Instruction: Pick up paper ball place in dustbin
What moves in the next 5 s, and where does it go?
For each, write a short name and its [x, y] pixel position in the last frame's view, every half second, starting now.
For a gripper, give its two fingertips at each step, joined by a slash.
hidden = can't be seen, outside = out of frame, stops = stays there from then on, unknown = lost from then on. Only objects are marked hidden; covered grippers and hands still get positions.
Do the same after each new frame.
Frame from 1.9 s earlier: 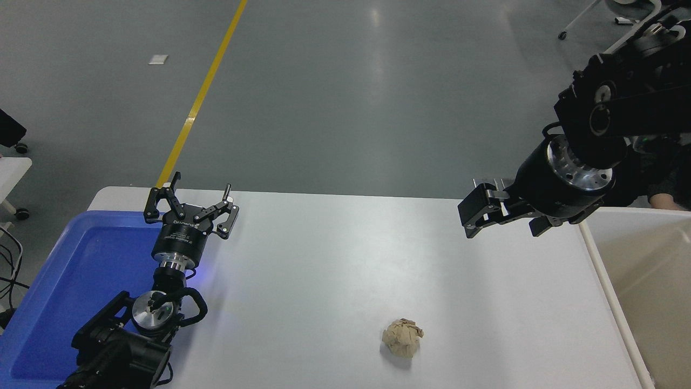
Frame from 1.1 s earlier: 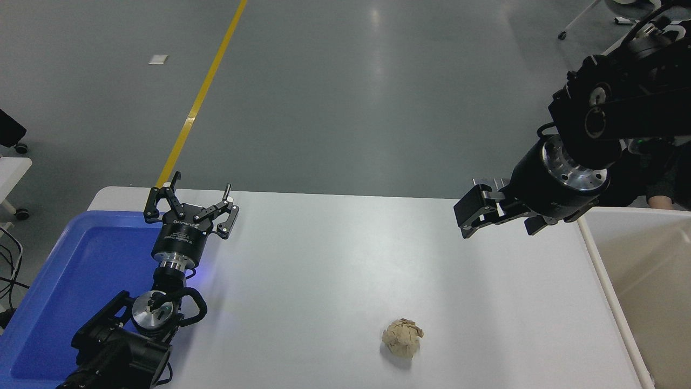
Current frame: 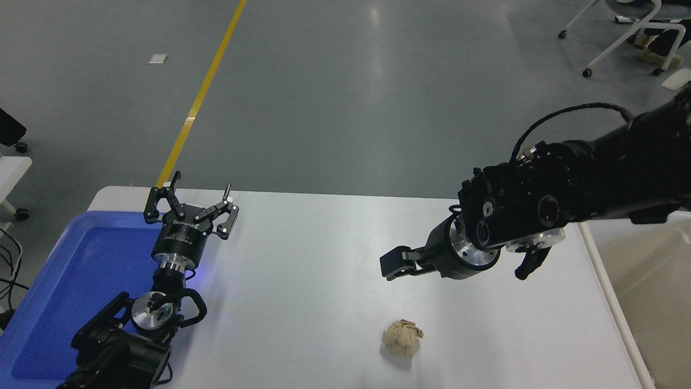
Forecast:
crumpled brown paper ball: [403, 338] [403, 338] [403, 338] [403, 340] [406, 343] [415, 349] [422, 351] [429, 345] [431, 340] [420, 319] [446, 243]
robot's right gripper: [390, 273]/[439, 272] [378, 292]/[423, 296] [363, 308]/[405, 316] [368, 320]/[409, 329] [376, 320]/[415, 326] [385, 326]/[424, 331] [392, 330]/[427, 333] [414, 338]/[438, 338] [428, 339]/[428, 339] [406, 323]/[406, 323] [426, 245]/[426, 245]

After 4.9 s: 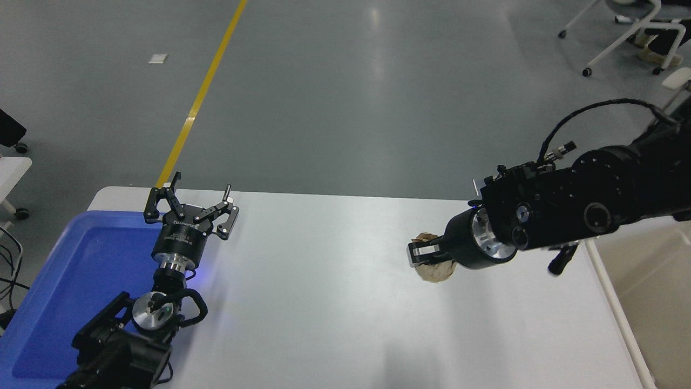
crumpled brown paper ball: [433, 257] [518, 168] [568, 117] hidden hidden hidden hidden [670, 296] [663, 293] hidden hidden
robot's right gripper: [419, 259]/[419, 259] [483, 177]/[483, 177] [623, 80]/[623, 80] outside outside outside outside outside/[666, 316] outside/[661, 304] outside/[668, 243] [648, 119]/[614, 158]

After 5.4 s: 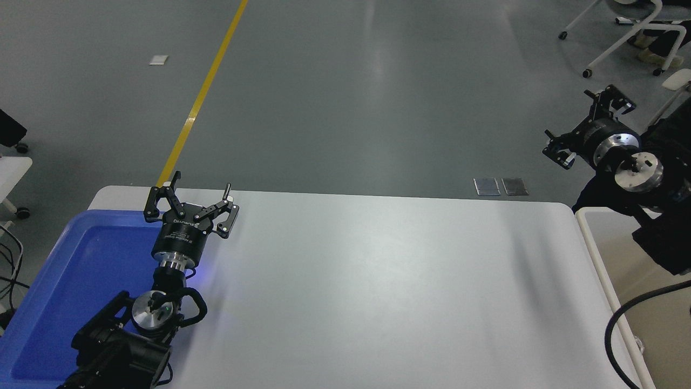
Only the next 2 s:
robot's right gripper: [584, 95]/[546, 131] [534, 118]/[497, 148] [518, 159]/[482, 186] [533, 182]/[496, 207] [557, 189]/[519, 214]

